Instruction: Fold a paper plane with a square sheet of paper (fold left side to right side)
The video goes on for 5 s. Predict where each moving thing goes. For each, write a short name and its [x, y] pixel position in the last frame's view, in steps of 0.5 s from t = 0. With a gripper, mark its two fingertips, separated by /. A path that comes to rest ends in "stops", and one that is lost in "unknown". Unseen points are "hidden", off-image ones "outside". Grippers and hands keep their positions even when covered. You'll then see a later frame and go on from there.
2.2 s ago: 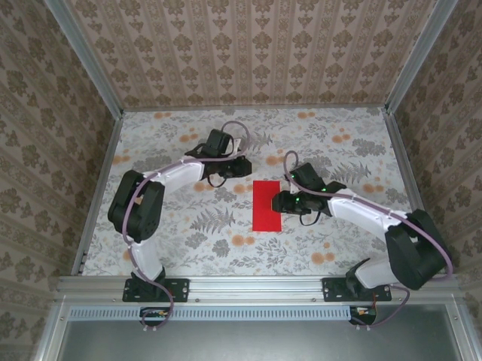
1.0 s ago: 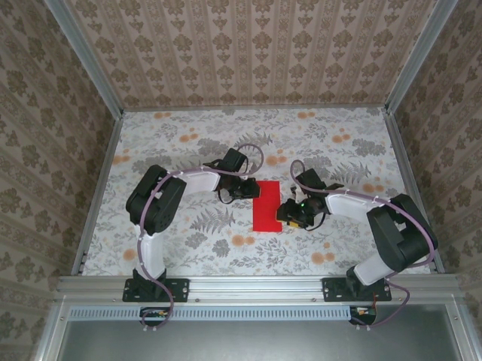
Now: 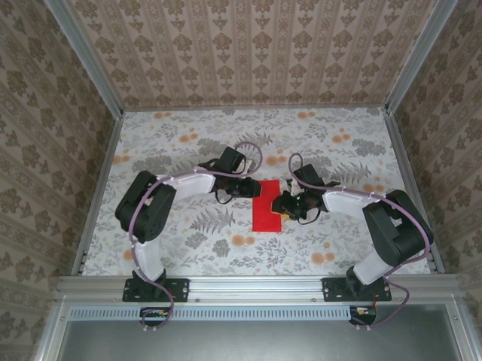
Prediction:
robot's left gripper: [251, 194]/[259, 194] [247, 203]/[260, 212] [263, 218]/[277, 235] [267, 216]/[279, 235] [269, 221]/[270, 223] [265, 218]/[265, 218] [260, 214]/[260, 215] [259, 217]/[260, 217] [257, 217]/[257, 217] [259, 217]/[259, 217] [261, 216]/[262, 217]
robot's right gripper: [272, 211]/[278, 214] [270, 197]/[276, 201] [270, 196]/[275, 200] [270, 196]/[276, 200] [271, 197]/[277, 201] [272, 190]/[280, 195] [282, 207]/[286, 208] [274, 227]/[275, 227] [274, 226]/[274, 226] [272, 226]/[273, 226] [278, 222]/[279, 223]

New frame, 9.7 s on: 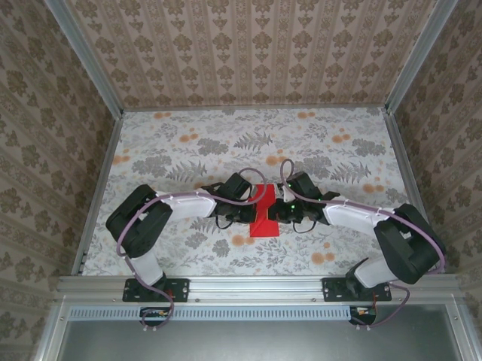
robot's left gripper: [253, 218]/[253, 218] [253, 219]/[253, 219] [253, 219]/[253, 219] [253, 218]/[254, 218] [253, 219]/[255, 219] [258, 227]/[260, 227] [258, 231]/[260, 231] stops
robot's right gripper: [268, 217]/[268, 217] [261, 215]/[261, 215] [262, 217]/[262, 217] [263, 218]/[263, 218] [263, 219]/[263, 219] [263, 219]/[264, 219] [264, 219]/[264, 219] [263, 216]/[263, 216] [265, 223]/[265, 223] [267, 220]/[267, 220] [276, 208]/[276, 208]

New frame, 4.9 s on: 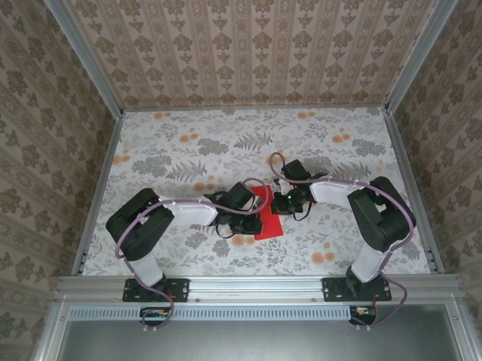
robot's left gripper: [259, 232]/[260, 232] [259, 232]/[260, 232] [259, 232]/[260, 232] [258, 229]/[260, 229] [260, 233]/[262, 233] [258, 237]/[259, 237] [257, 239]/[259, 239] [254, 240]/[255, 240] [242, 216]/[251, 214] [253, 214]/[254, 214] [250, 212]/[250, 212]
robot's right gripper: [273, 212]/[273, 212] [279, 199]/[279, 199] [266, 220]/[266, 220] [267, 221]/[267, 221] [267, 221]/[267, 221] [267, 221]/[267, 221] [267, 221]/[267, 221] [266, 220]/[267, 221] [266, 203]/[277, 203] [267, 204]/[282, 205] [263, 210]/[276, 212]

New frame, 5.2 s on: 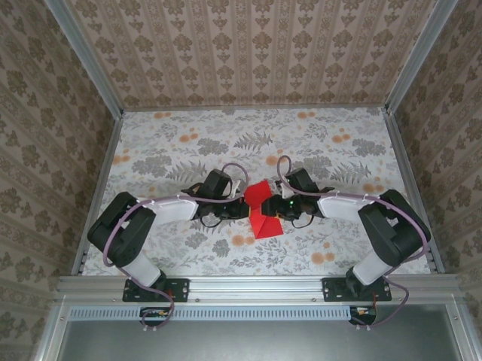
red folded paper: [263, 210] [262, 209] [264, 190] [262, 157] [254, 143] [251, 143] [250, 146] [246, 159] [239, 176] [238, 191] [246, 204]
robot's left gripper: [249, 213]/[249, 213] [248, 212]/[249, 212] [228, 188]/[244, 187] [225, 160]/[236, 163] [241, 150]/[247, 158] [244, 152]/[247, 156] [244, 154]/[244, 154] [241, 170]/[241, 171] [239, 186]/[239, 186] [239, 195]/[240, 195] [252, 206]/[252, 206]
robot's right gripper: [261, 212]/[271, 215] [261, 212]/[262, 212] [266, 195]/[266, 195] [266, 158]/[267, 158] [256, 151]/[256, 151] [254, 151]/[254, 150] [255, 154]/[257, 152] [279, 161]/[297, 156] [309, 168]/[337, 170] [319, 172]/[348, 176] [321, 174]/[351, 178]

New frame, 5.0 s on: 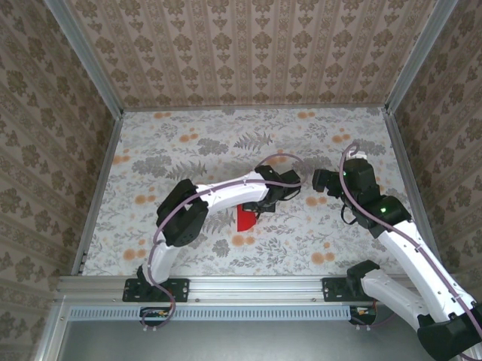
red folded paper: [246, 204] [255, 205] [258, 205] [258, 205] [258, 205] [258, 205] [259, 205] [261, 205] stops
robot's left gripper: [251, 205]/[251, 206] [261, 208]/[268, 208] [260, 202]/[275, 202] [232, 199]/[245, 196] [235, 203]/[247, 199] [237, 207]/[249, 202] [243, 208]/[251, 205] [248, 207]/[248, 207] [246, 210]/[252, 208] [246, 213]/[254, 210] [251, 213]/[253, 212]
robot's right gripper: [321, 174]/[351, 178] [321, 176]/[351, 180] [309, 181]/[338, 184] [277, 196]/[295, 198] [256, 184]/[270, 187] stops

